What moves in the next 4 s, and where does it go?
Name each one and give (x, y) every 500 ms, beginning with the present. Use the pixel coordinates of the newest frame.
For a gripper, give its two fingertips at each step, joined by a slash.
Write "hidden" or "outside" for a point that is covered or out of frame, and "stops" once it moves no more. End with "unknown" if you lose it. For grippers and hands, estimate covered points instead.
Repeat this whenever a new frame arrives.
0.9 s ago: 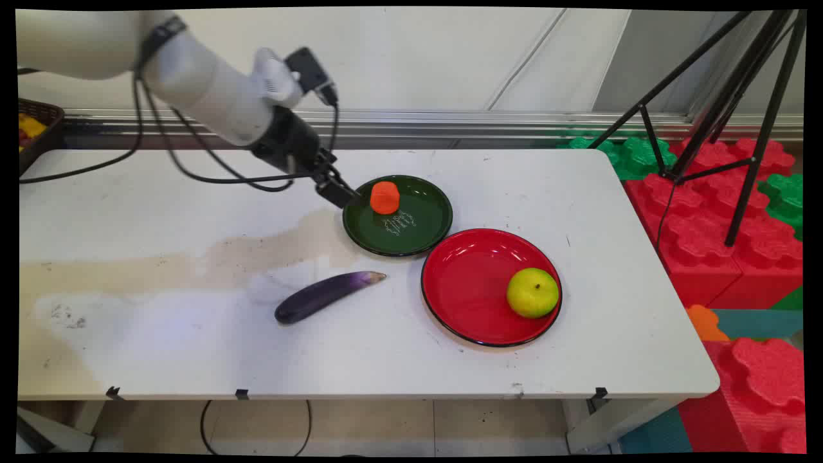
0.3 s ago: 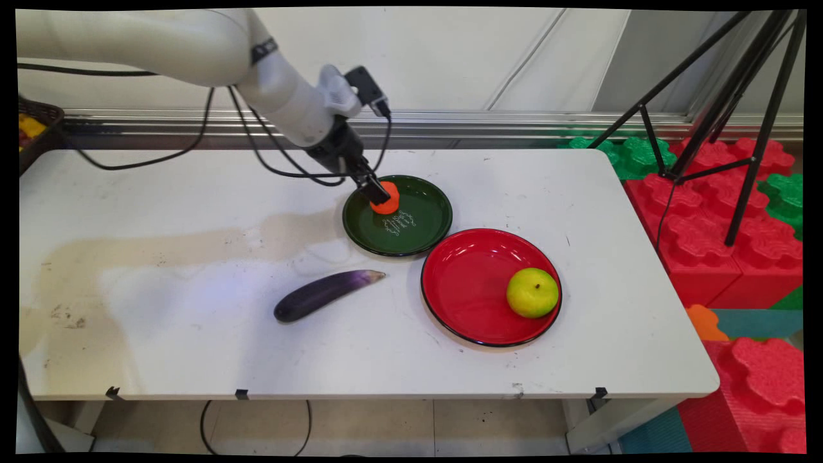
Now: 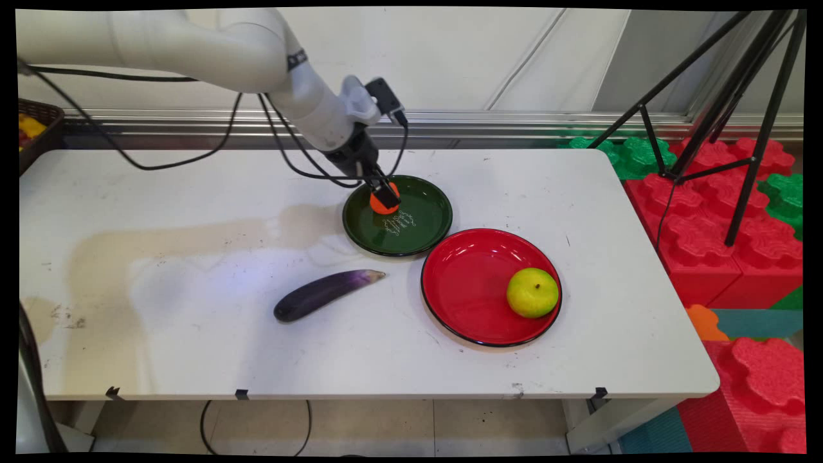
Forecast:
orange carrot piece: (385, 198) (385, 199) (385, 200) (380, 196) (361, 183) (335, 175) (309, 191) (297, 212) (300, 233)
robot gripper: (392, 206)/(383, 193) (400, 211)/(380, 192) (399, 213)/(382, 194) (392, 206)/(377, 189) (374, 190)/(360, 175) (347, 184)/(337, 168) (318, 203)/(315, 182) (304, 227)/(305, 202) (305, 248)/(308, 223)

